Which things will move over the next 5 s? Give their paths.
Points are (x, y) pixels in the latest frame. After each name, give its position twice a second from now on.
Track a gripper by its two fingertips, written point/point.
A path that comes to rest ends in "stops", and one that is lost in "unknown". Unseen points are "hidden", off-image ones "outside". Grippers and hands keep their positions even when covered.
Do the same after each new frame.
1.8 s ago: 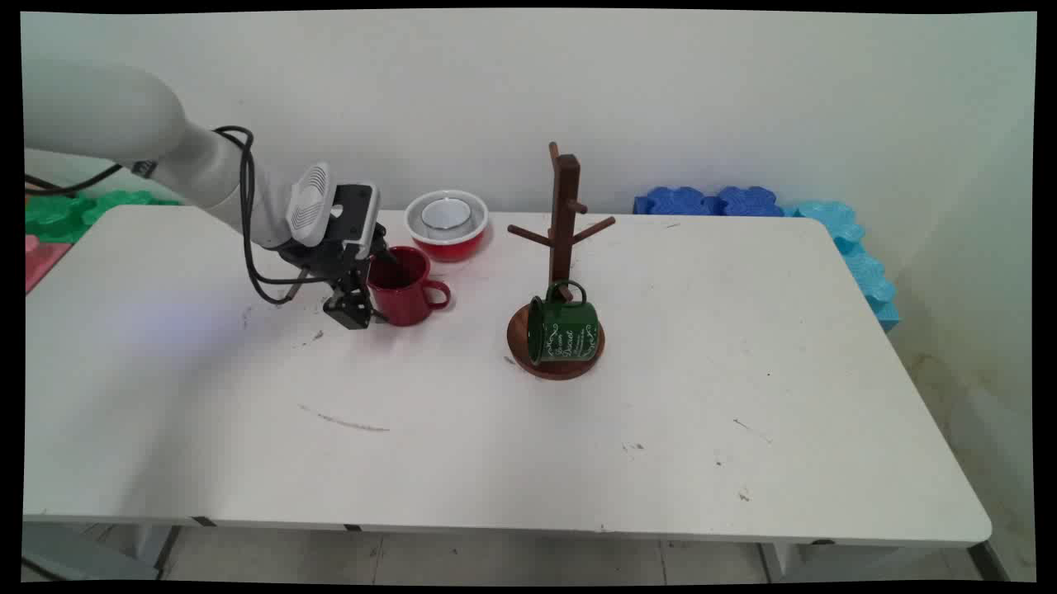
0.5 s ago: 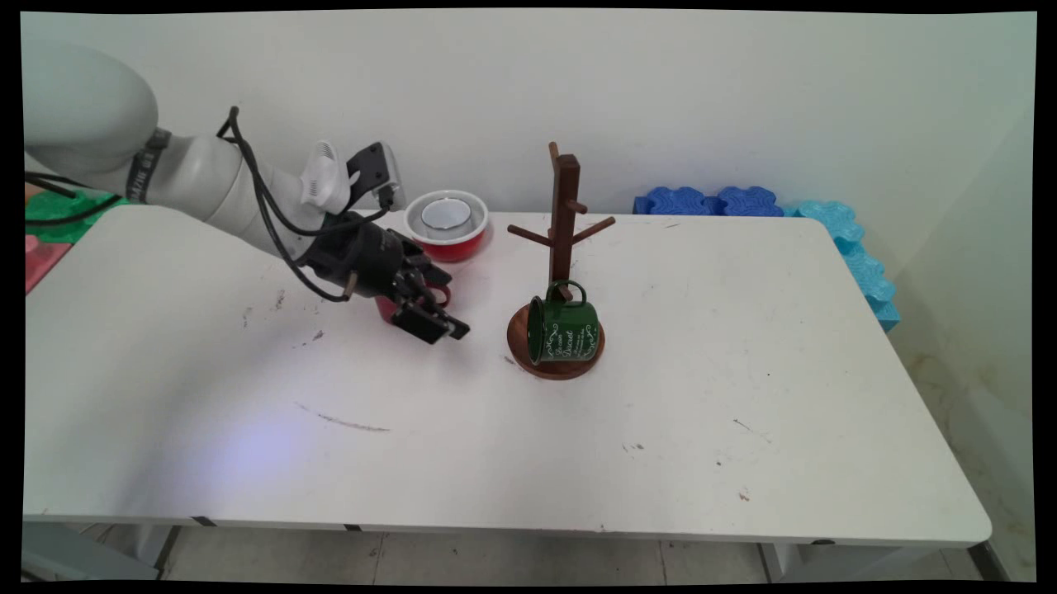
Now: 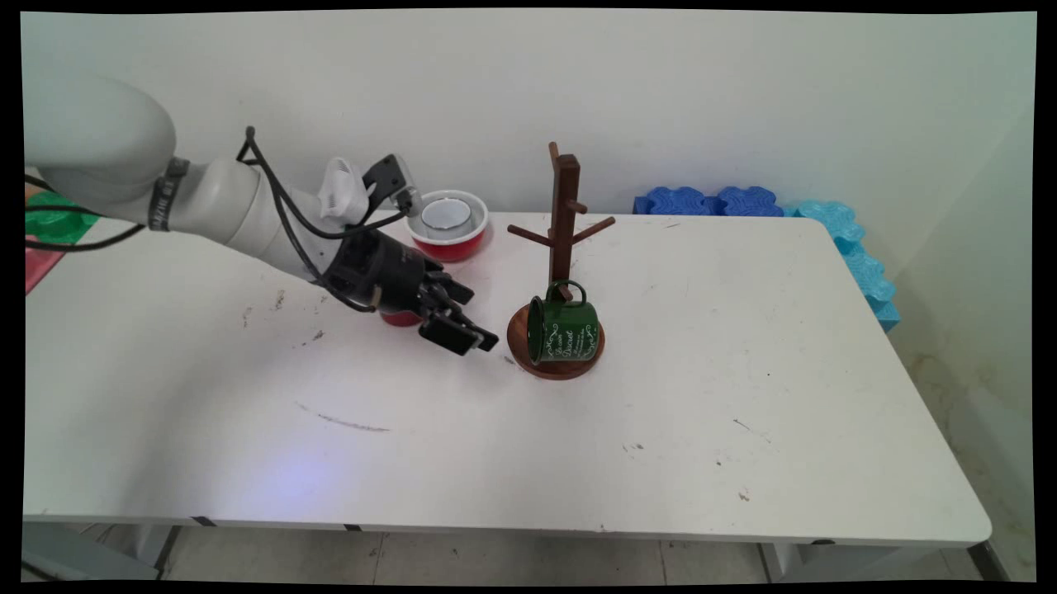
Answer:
black robot gripper: (494, 343)/(471, 297) (521, 348)/(493, 307) (537, 350)/(509, 312) (548, 353)/(520, 317) (556, 355)/(529, 321) (563, 358)/(537, 324) (575, 359)/(547, 326) (578, 357)/(553, 330) (573, 353)/(561, 340) stops

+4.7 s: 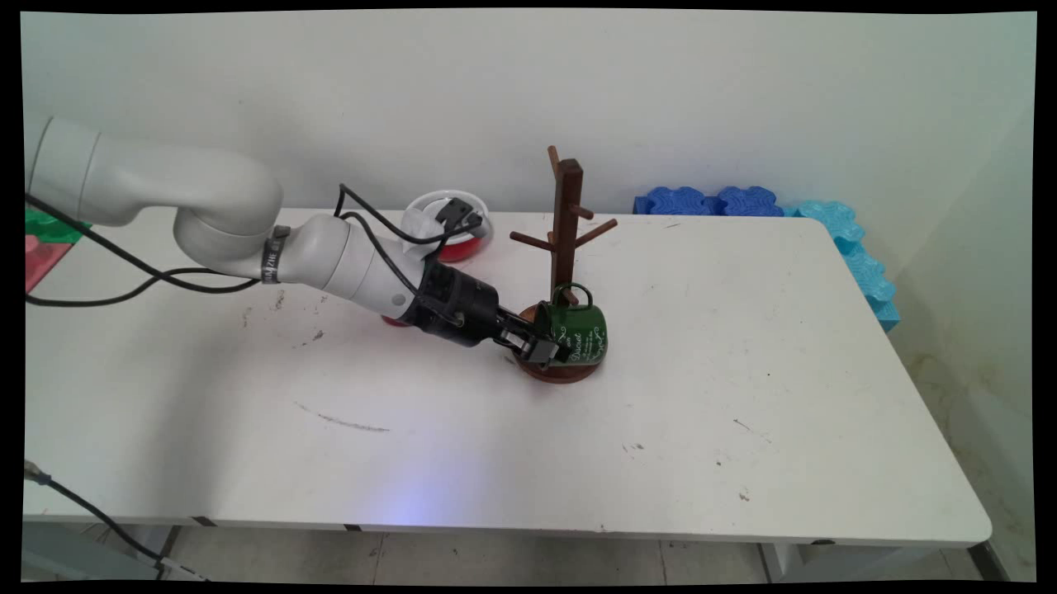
green patterned mug: (571, 330) (570, 328) (569, 326) (567, 325) (561, 323) (563, 328) (566, 335) (569, 342) (568, 348) (543, 340) (507, 328)
black robot gripper: (570, 353)/(561, 345) (568, 352)/(560, 344) (566, 352)/(559, 344) (562, 351)/(555, 343) (555, 353)/(550, 345) (555, 358)/(550, 350) (556, 365)/(552, 357) (557, 372)/(554, 364) (555, 380)/(552, 371) (525, 369)/(524, 360) (486, 356)/(486, 348)

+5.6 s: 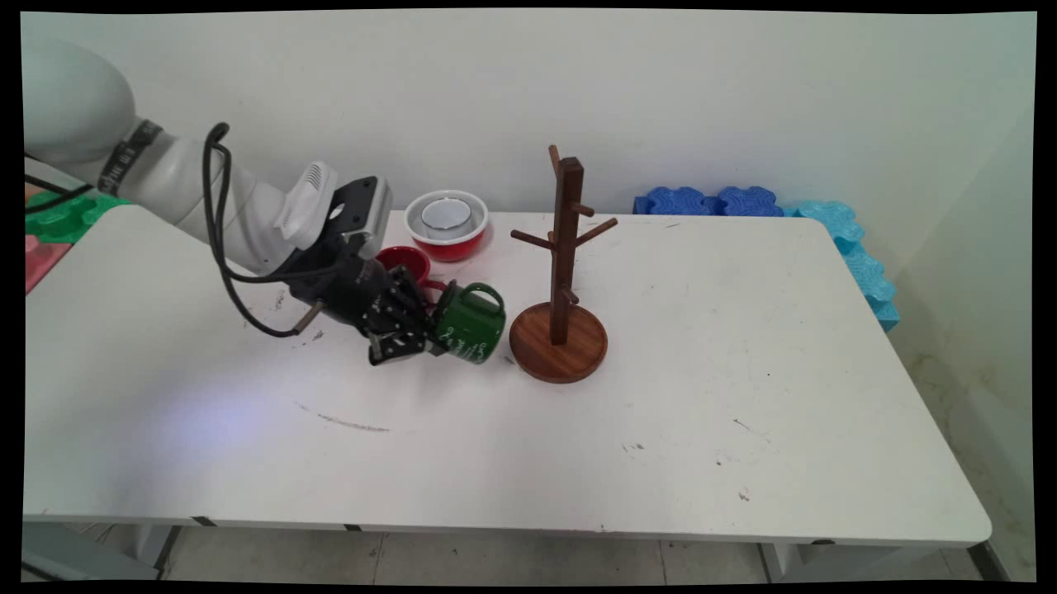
green patterned mug: (469, 322) (439, 322) (411, 322) (396, 327) (384, 333) (374, 332) (367, 330) (369, 330) (373, 330) (376, 332) (373, 341)
black robot gripper: (444, 350)/(446, 342) (414, 347)/(417, 339) (386, 345)/(389, 337) (369, 350)/(375, 342) (357, 355)/(364, 346) (347, 353)/(354, 345) (340, 351)/(347, 343) (344, 352)/(350, 343) (348, 353)/(355, 345) (351, 355)/(358, 346) (348, 371)/(363, 348)

